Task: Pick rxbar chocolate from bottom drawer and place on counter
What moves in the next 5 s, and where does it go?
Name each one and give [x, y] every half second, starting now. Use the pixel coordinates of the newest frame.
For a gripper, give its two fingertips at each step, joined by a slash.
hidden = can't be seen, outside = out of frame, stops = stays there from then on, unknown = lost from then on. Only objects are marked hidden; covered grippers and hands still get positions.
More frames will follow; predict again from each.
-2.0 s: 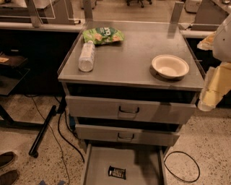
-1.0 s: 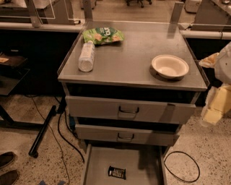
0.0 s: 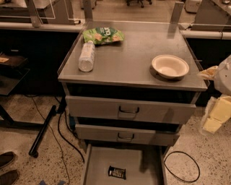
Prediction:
robot gripper: [198, 74]/[204, 133] [194, 99]/[200, 156] [190, 117]/[197, 173] [187, 127]/[194, 180] [180, 137]/[188, 182] [173, 147]/[181, 184] [170, 152]/[178, 184] [166, 155]/[172, 184] [162, 158]/[166, 184] [158, 163]/[161, 184] [157, 165]/[158, 184]

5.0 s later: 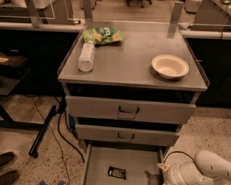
robot gripper: [157, 165]/[158, 184] [151, 164]/[150, 184] [147, 162]/[144, 184] [144, 161]/[141, 184] [140, 158]/[136, 184] [139, 159]/[133, 184] [134, 156]/[125, 184] [133, 157]/[124, 184] [132, 158]/[121, 184] [130, 158]/[119, 184] [128, 158]/[116, 184]

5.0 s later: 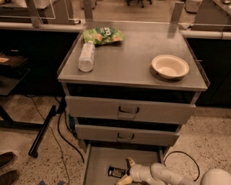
black chocolate rxbar: [117, 173] [117, 173] [117, 173] [117, 173] [117, 173] [118, 171] [121, 168] [120, 172] [119, 176] [118, 175] [121, 173]
robot gripper: [128, 158]/[116, 184] [127, 158]/[115, 183] [127, 158]/[113, 182] [126, 159]/[113, 184] [125, 159]/[112, 183] [124, 159]/[114, 175] [123, 160]/[117, 169] [120, 164]/[117, 170] [117, 168]/[116, 171] [118, 167]/[117, 169] [120, 165]/[119, 167]

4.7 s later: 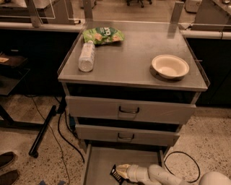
black chocolate rxbar: [118, 175] [122, 172] [124, 171] [124, 170] [125, 169] [125, 166] [126, 163] [127, 157] [130, 150] [131, 150] [133, 144]
robot gripper: [118, 167]/[117, 169] [122, 164]/[121, 166] [124, 162]/[122, 165] [124, 161]/[123, 164] [125, 160]/[123, 163] [125, 157]/[124, 160] [126, 153]/[125, 157] [127, 148]/[126, 151] [130, 141]/[128, 144] [130, 140]/[128, 143] [132, 135]/[130, 138]

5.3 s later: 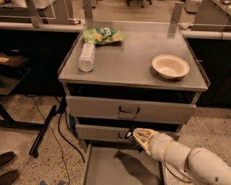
black chocolate rxbar: [135, 139] [135, 131] [135, 124] [136, 117] [140, 104] [143, 91] [143, 85] [140, 74] [138, 64] [132, 57] [127, 62]
robot gripper: [135, 129]/[133, 133] [135, 122]/[133, 125] [135, 115]/[133, 118] [136, 108]/[134, 112] [140, 95]/[137, 99] [143, 81]/[141, 85] [143, 76]/[140, 80] [140, 63]/[138, 68] [138, 52]/[135, 57] [130, 46]/[128, 51] [123, 51]/[121, 56]

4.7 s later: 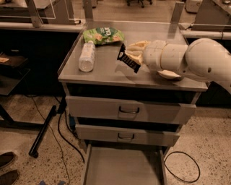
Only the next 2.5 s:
black chocolate rxbar: [130, 58] [126, 64] [125, 67] [125, 68] [124, 69] [122, 70]
robot gripper: [127, 47]/[125, 52] [121, 53]/[120, 58] [119, 56]/[118, 61] [119, 57]/[117, 62] [122, 52]/[117, 70] [128, 43]/[118, 81]

